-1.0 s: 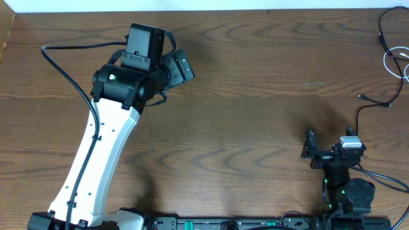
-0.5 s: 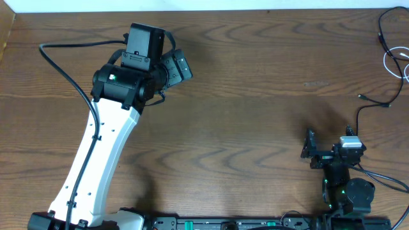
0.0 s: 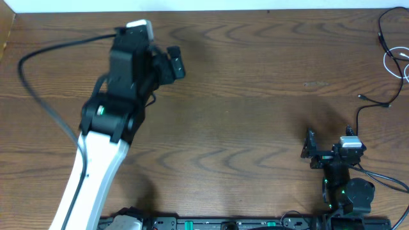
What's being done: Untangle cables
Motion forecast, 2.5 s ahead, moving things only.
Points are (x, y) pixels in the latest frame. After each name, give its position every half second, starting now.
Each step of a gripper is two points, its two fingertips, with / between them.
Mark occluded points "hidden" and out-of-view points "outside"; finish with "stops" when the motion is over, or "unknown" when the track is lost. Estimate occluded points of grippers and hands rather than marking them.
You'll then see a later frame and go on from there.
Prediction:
robot's left gripper: (145, 53)/(179, 49) (120, 90)/(155, 93) (121, 118)/(155, 124) (121, 126)/(154, 131) stops

